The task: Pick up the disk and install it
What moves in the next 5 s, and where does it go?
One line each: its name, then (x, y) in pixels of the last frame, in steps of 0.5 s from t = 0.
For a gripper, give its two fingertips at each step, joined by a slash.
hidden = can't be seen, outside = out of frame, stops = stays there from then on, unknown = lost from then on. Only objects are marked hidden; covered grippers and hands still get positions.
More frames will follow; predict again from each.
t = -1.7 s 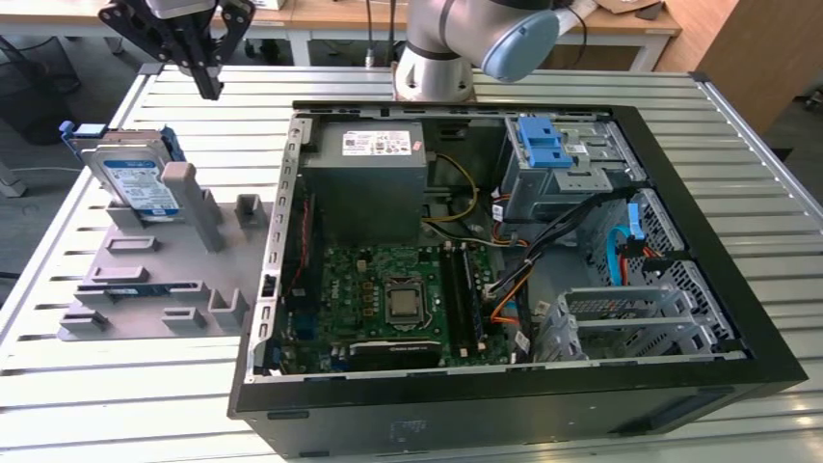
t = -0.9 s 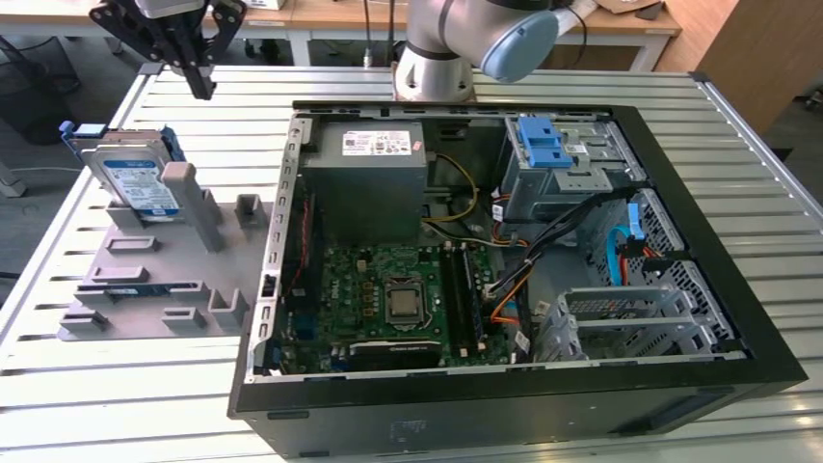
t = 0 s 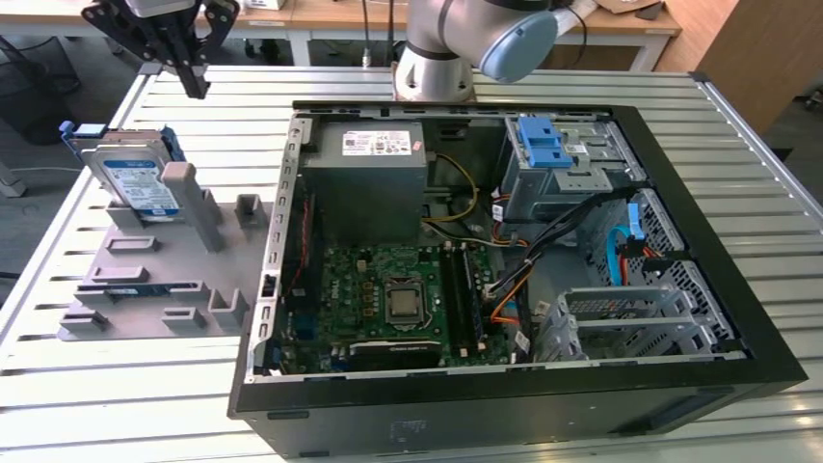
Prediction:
gripper: (203, 98)/(203, 98) (199, 97)/(199, 97) (195, 96)/(194, 96) (191, 96)/(191, 96) (191, 96)/(190, 96) (190, 96)/(189, 96) (186, 96)/(185, 96) (182, 96)/(181, 96) (178, 96)/(177, 96) (174, 96)/(173, 96) (170, 96)/(170, 96)

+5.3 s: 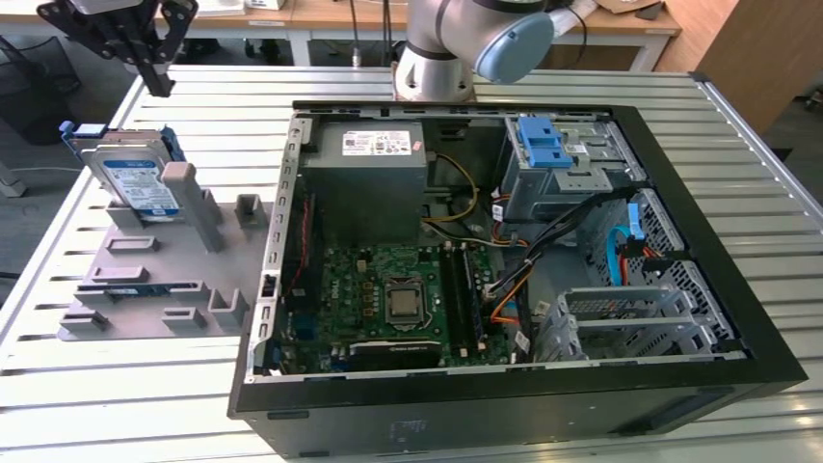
gripper: (168, 96)/(167, 96) (163, 96)/(162, 96) (158, 96)/(158, 96) (154, 96)/(153, 96) (149, 97)/(149, 97) (145, 97)/(144, 97) (142, 97)/(141, 97) (138, 97)/(137, 97) (133, 97)/(132, 97) (128, 97)/(127, 97) (123, 97)/(122, 97)

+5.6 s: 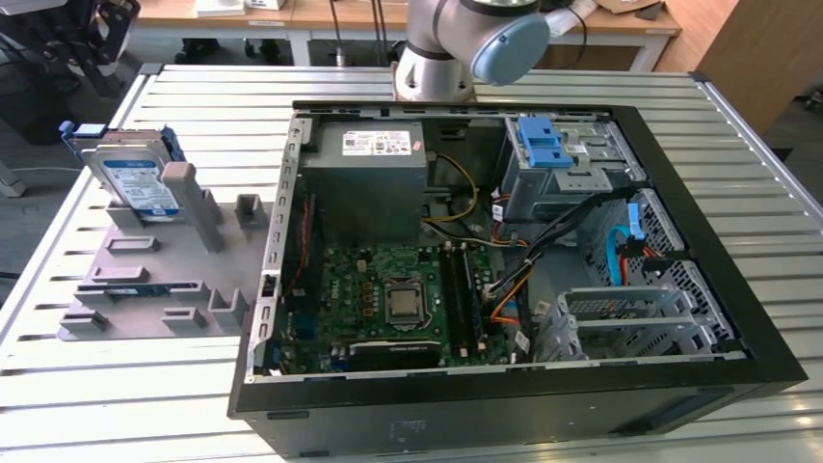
gripper: (117, 98)/(116, 98) (111, 98)/(111, 98) (106, 98)/(105, 98) (100, 98)/(100, 98) (94, 98)/(94, 98) (90, 99)/(90, 99) (86, 99)/(85, 99) (81, 99)/(81, 99) stops

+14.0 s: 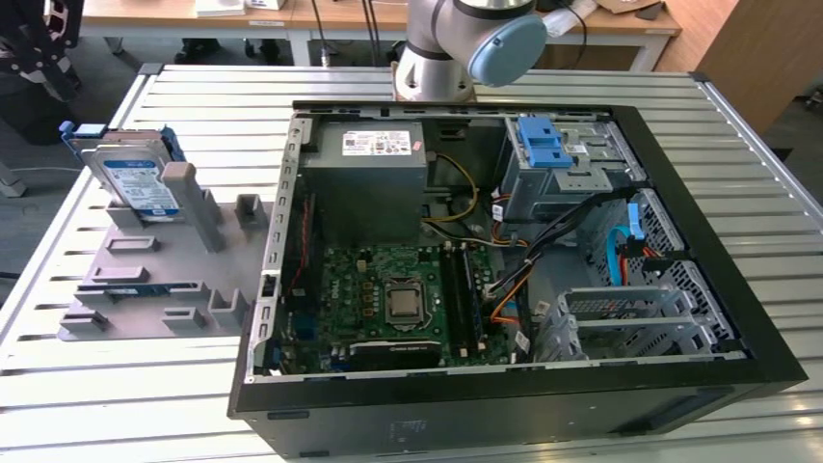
gripper: (69, 100)/(68, 101) (68, 101)/(67, 101) (68, 101)/(67, 101) (68, 101)/(67, 102) (69, 101)/(68, 102) (68, 102)/(68, 102) (68, 103)/(67, 103) (68, 103)/(68, 103) (72, 99)/(64, 107) (78, 94)/(58, 112) (87, 90)/(57, 118)

